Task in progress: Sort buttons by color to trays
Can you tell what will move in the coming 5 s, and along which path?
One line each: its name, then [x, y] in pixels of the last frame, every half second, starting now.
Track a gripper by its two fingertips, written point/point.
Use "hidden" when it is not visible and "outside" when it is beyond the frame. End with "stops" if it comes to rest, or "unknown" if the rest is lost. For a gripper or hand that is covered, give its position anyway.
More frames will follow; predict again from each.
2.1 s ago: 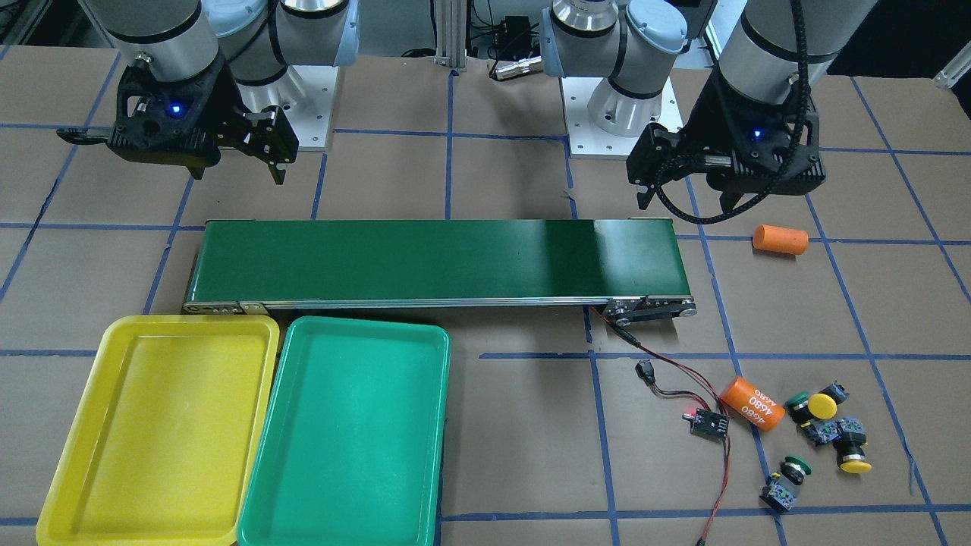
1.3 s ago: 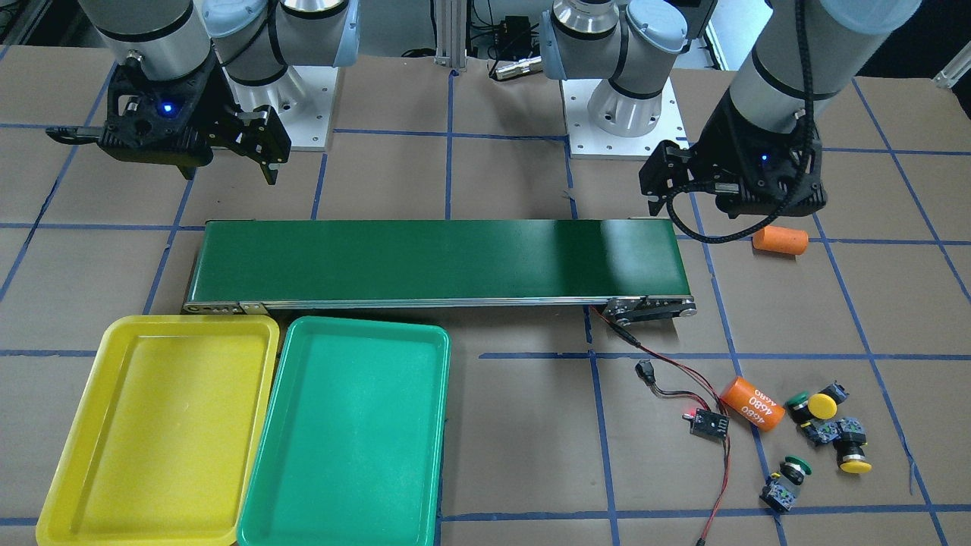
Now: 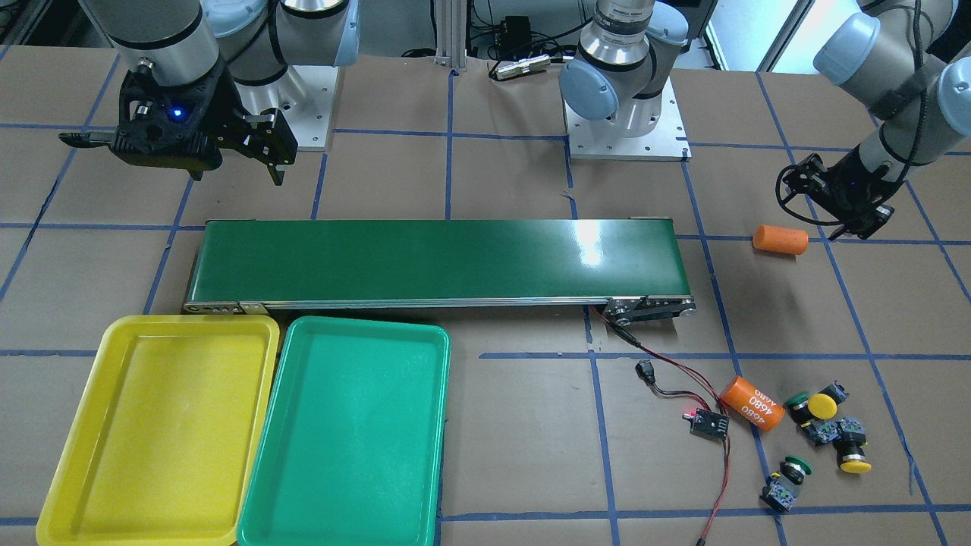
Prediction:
plain orange cylinder: [780, 240] [780, 240] [780, 240] [780, 240] [782, 245] [784, 250] [757, 253] [712, 254] [666, 256] [641, 254] [623, 252]
robot's left gripper: [827, 237]/[784, 204] [815, 247]/[780, 210] [802, 250]/[770, 214] [799, 254]/[768, 219] [789, 256]/[769, 233] [801, 255]/[783, 236] [774, 269]/[758, 246] [690, 277]/[681, 252] [657, 264]/[650, 240] [662, 265]/[649, 229] [729, 277]/[700, 232]

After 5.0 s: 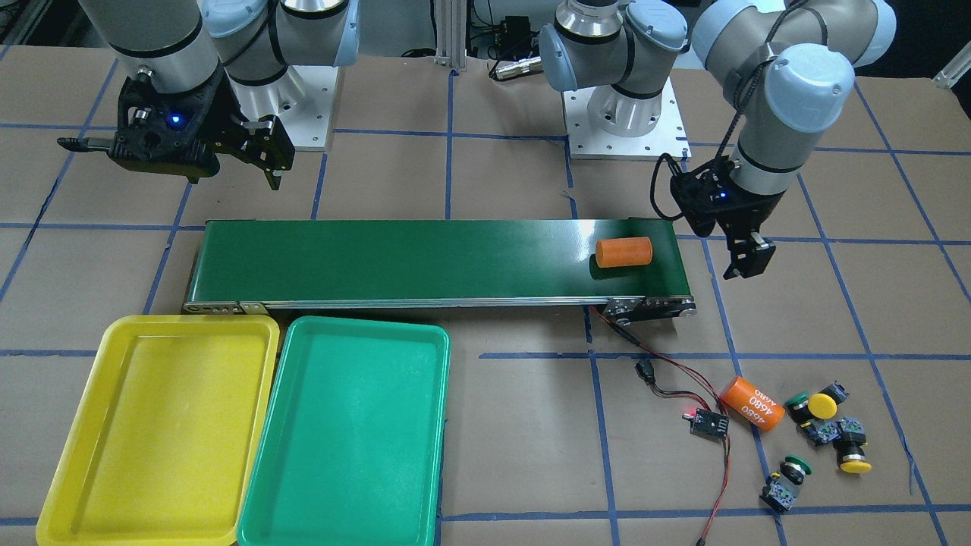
plain orange cylinder: [624, 252] [613, 252] [602, 252] [592, 252] [582, 252] [573, 253] [564, 253] [552, 253] [540, 253] [529, 253] [519, 253]
orange cylinder marked 4680: [753, 403] [753, 403] [753, 403] [753, 403] [753, 403] [753, 401] [754, 398] [723, 325] [693, 271] [664, 260] [640, 252]
robot's left gripper: [726, 276]/[699, 231] [777, 332]/[749, 281] [781, 396]/[776, 343] [763, 422]/[761, 372] [755, 424]/[752, 375] [751, 426]/[748, 390] [754, 407]/[750, 381] [741, 332]/[730, 305] [690, 283]/[680, 257] [659, 267]/[651, 243] [662, 274]/[649, 234]

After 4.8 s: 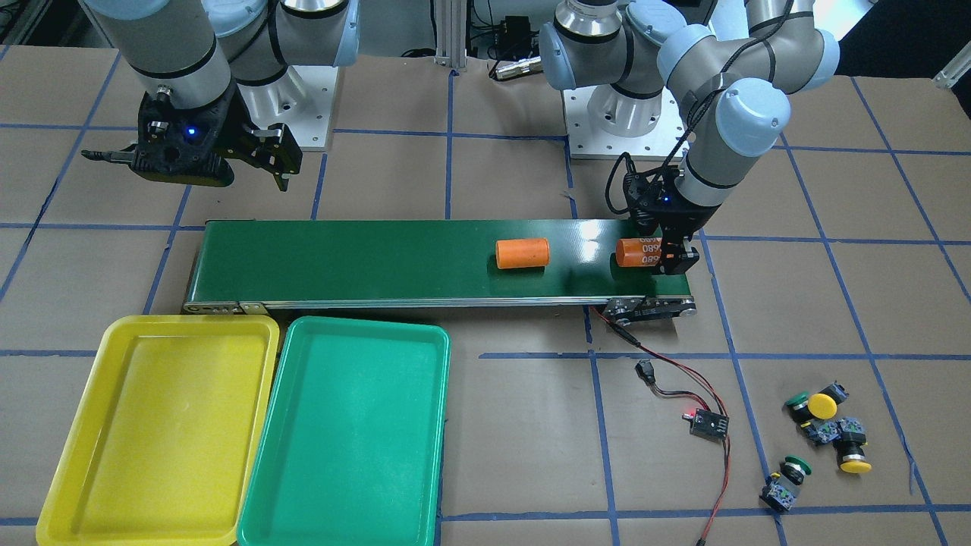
plain orange cylinder: [522, 253] [511, 253] [501, 253] [490, 253] [480, 253] [470, 253] [459, 253] [447, 253] [436, 253] [428, 253] [417, 253]
orange cylinder marked 4680: [643, 252] [633, 252] [623, 253] [613, 253] [603, 253] [594, 253] [583, 253] [571, 253] [560, 254] [552, 254] [542, 255]
robot's left gripper: [654, 269]/[645, 240] [706, 286]/[680, 239] [811, 391]/[759, 340] [813, 475]/[758, 429] [815, 517]/[762, 470] [793, 501]/[757, 466] [786, 469]/[761, 449] [740, 377]/[711, 366] [670, 291]/[644, 289] [641, 258]/[616, 257] [650, 259]/[602, 255]

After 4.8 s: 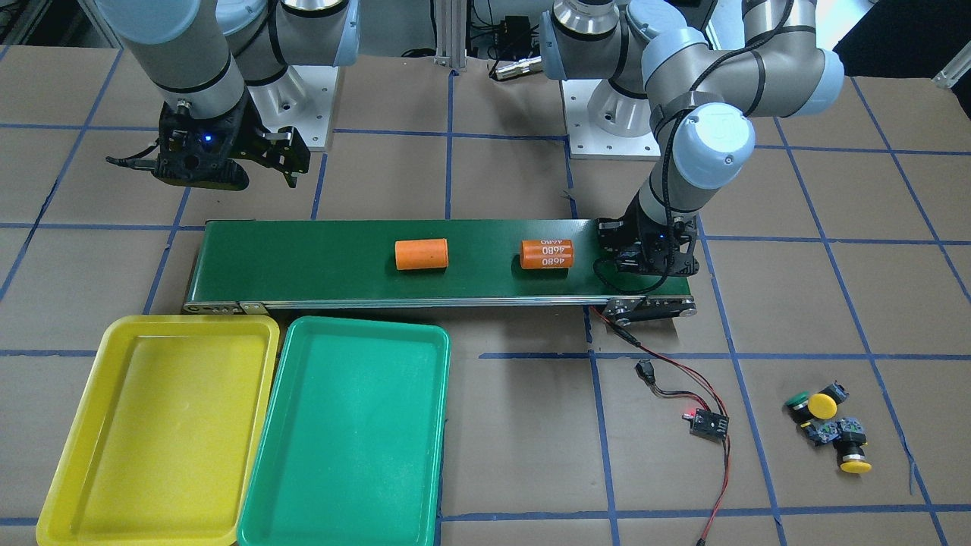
plain orange cylinder: [422, 253] [408, 254] [394, 254] [381, 255] [373, 255] [360, 255] [347, 255] [334, 255] [321, 255] [309, 255] [299, 255]
orange cylinder marked 4680: [546, 255] [533, 255] [521, 255] [509, 255] [500, 255] [487, 255] [474, 255] [461, 255] [450, 255] [438, 255] [428, 255]
green push button: hidden hidden hidden [581, 253] [572, 252] [559, 252] [547, 252] [535, 252] [524, 252] [513, 252] [503, 252]
yellow push button: [827, 400] [827, 400] [827, 400] [827, 400] [827, 400] [829, 377] [798, 340] [693, 272] [653, 255] [626, 248] [614, 251]
robot's left gripper: [637, 254]/[601, 251] [713, 285]/[653, 276] [843, 359]/[782, 334] [870, 392]/[817, 356] [858, 404]/[813, 367] [835, 392]/[818, 378] [804, 333]/[785, 322] [694, 260]/[674, 257] [644, 228]/[626, 227] [632, 232]/[613, 230] [667, 238]/[614, 231]
robot's right gripper: [291, 183]/[224, 178] [292, 183]/[226, 177] [294, 185]/[228, 176] [295, 185]/[230, 176] [296, 186]/[231, 177] [304, 188]/[239, 181] [321, 185]/[258, 180] [334, 182]/[270, 180] stops

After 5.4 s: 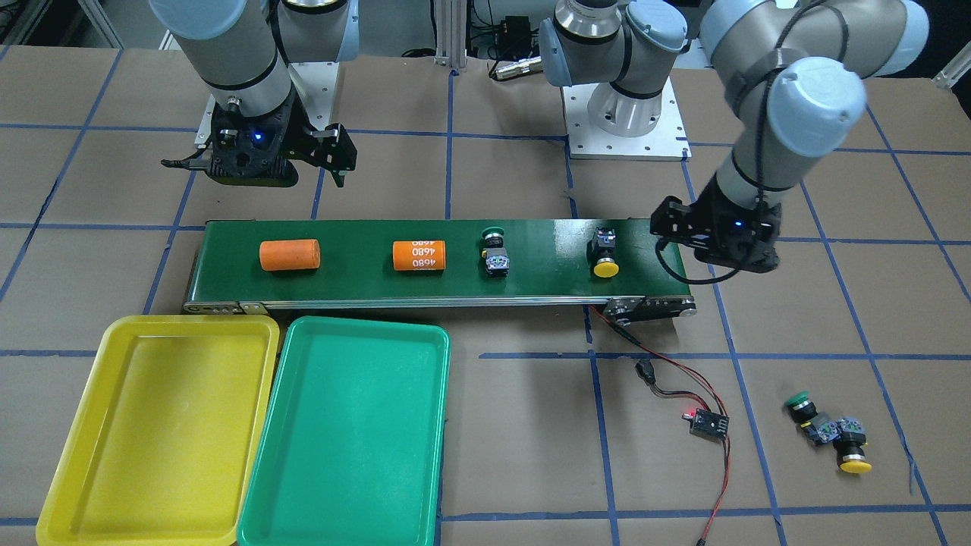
plain orange cylinder: [290, 255] [278, 255] [266, 255] [253, 255] [240, 255] [226, 255] [212, 255] [192, 260] [144, 291] [130, 300] [129, 300]
orange cylinder marked 4680: [419, 255] [407, 255] [395, 255] [383, 255] [371, 256] [358, 256] [344, 256] [330, 256] [319, 256] [307, 256] [295, 256]
green push button: [495, 252] [484, 252] [473, 252] [459, 252] [447, 252] [434, 252] [422, 253] [409, 253] [397, 253] [387, 253] hidden
yellow push button: [604, 253] [593, 253] [582, 253] [570, 253] [558, 253] [546, 253] [533, 253] [520, 253] [508, 253] [497, 254] [487, 255]
green push button: [810, 419] [810, 419] [810, 419] [810, 419] [809, 413] [773, 378] [693, 311] [624, 255] [607, 259] [594, 260] [584, 261]
robot's left gripper: [746, 276]/[685, 264] [831, 373]/[771, 372] [842, 394]/[787, 400] [830, 405]/[791, 410] [814, 408]/[796, 410] [769, 339]/[750, 340] [666, 258]/[647, 258] [630, 248]/[612, 249] [673, 254]/[624, 258] [795, 325]/[733, 327] [900, 411]/[839, 405]
robot's right gripper: [337, 183]/[274, 181] [337, 184]/[274, 182] [337, 184]/[274, 181] [337, 184]/[274, 181] [338, 184]/[276, 181] [346, 194]/[284, 193] [366, 207]/[305, 206] [378, 220]/[318, 220] [401, 234]/[345, 234] [403, 241]/[348, 241] [397, 252]/[352, 251]

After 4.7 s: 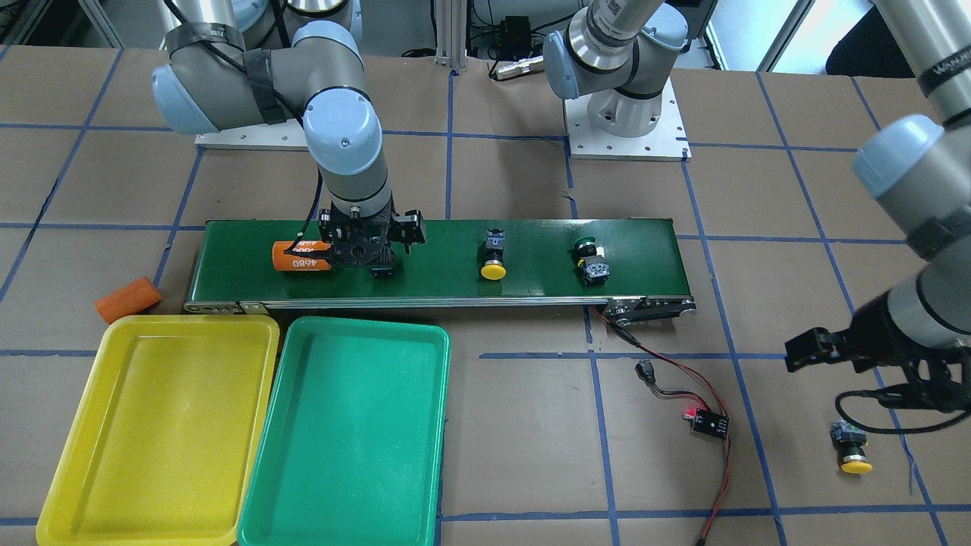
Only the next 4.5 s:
orange cylinder marked 4680: [302, 256] [290, 256] [278, 256] [265, 256] [254, 256] [243, 256] [232, 256] [221, 256] [205, 256] [190, 256]
green push button: [382, 253] hidden hidden [351, 313] [356, 359] [361, 405] stops
yellow push button: [493, 255] [482, 255] [471, 255] [460, 255] [449, 255] [438, 255] [428, 255] [417, 255] [404, 255] [391, 255]
green push button: [590, 261] [580, 261] [568, 261] [557, 261] [547, 261] [537, 261] [526, 261] [515, 261] [503, 262] [490, 262]
yellow push button: [851, 446] [851, 446] [849, 446] [837, 436] [776, 370] [715, 304] [661, 286] [615, 276] [600, 274] [584, 272]
robot's left gripper: [848, 364]/[787, 363] [904, 430]/[846, 422] [881, 437]/[828, 429] [855, 437]/[827, 433] [826, 387]/[802, 383] [710, 281]/[686, 279] [643, 266]/[619, 266] [620, 259]/[596, 260] [630, 247]/[588, 249] [668, 213]/[606, 215]
robot's right gripper: [403, 247]/[351, 247] [386, 254]/[356, 253] [378, 261]/[352, 260] [366, 315]/[337, 313] [372, 383]/[343, 381] [368, 371]/[306, 365] [341, 311]/[274, 303] [324, 218]/[255, 208] [332, 209]/[266, 200] [345, 224]/[284, 215]

